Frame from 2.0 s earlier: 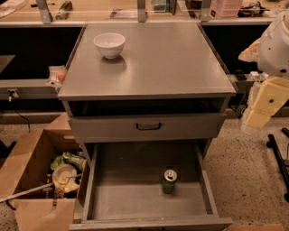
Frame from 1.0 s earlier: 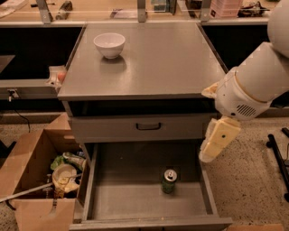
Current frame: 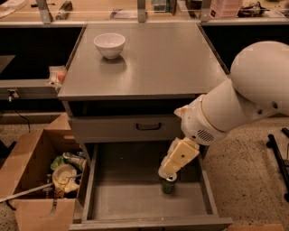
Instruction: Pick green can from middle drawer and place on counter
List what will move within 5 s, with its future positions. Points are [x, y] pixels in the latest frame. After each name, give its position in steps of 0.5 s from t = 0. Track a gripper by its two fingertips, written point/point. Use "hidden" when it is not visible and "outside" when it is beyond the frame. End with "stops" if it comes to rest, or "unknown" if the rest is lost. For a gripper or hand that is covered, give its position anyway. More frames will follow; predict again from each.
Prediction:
robot gripper: [162, 175]/[175, 112] [167, 188]/[179, 129] [175, 204]/[186, 150] [177, 210]/[188, 161] [176, 209]/[186, 162] [173, 204]/[184, 162] [170, 202]/[181, 162] [167, 201]/[180, 162] [165, 199]/[180, 163] [163, 196]/[178, 166] [162, 189]/[174, 168]

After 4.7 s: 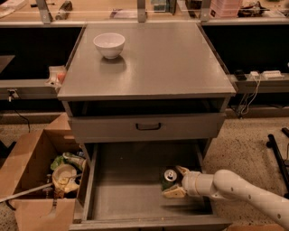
green soda can: [169, 181] [168, 180] [171, 177] [175, 173] [175, 161] [172, 145] [171, 140] [169, 124] [168, 96] [169, 91] [173, 75]
robot gripper: [163, 194]/[176, 167] [161, 187]/[172, 168] [164, 182]/[173, 166] [169, 180]/[177, 162] [169, 169]/[176, 149] [165, 153]/[172, 131] [164, 148]/[171, 125] [162, 131]/[170, 109] [160, 103]/[171, 80] [160, 98]/[172, 74] [165, 79]/[178, 59]

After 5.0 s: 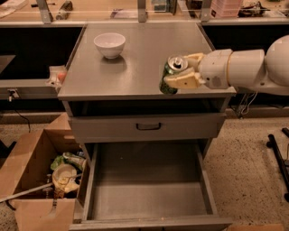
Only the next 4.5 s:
green soda can: [173, 75] [181, 67] [182, 61] [181, 61] [178, 62] [176, 62] [176, 62] [176, 61] [177, 59] [177, 59]
robot gripper: [165, 79]/[178, 59] [174, 67]/[185, 54] [176, 59]/[186, 51] [175, 60]/[185, 51] [171, 62]/[182, 52] [169, 63]/[179, 53] [169, 63]/[179, 53] [169, 63]/[179, 52] [169, 63]/[180, 50] [171, 57]/[183, 43]

